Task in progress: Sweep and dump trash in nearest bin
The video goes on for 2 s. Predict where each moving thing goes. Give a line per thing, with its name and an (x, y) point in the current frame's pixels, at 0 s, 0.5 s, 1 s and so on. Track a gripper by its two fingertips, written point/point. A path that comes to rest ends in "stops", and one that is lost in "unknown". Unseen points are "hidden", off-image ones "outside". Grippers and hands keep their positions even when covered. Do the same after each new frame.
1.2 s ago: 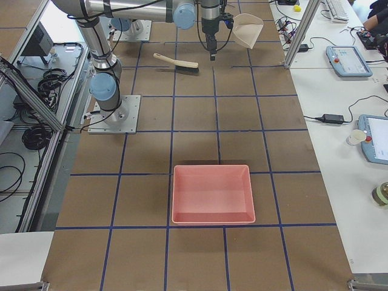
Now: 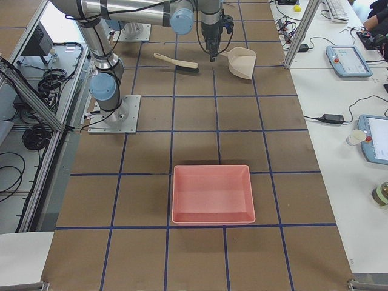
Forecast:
robot's left gripper: (217, 52)/(216, 54) (216, 52)/(215, 55) (217, 42)/(215, 49) (214, 18)/(213, 25) outside/(211, 0)

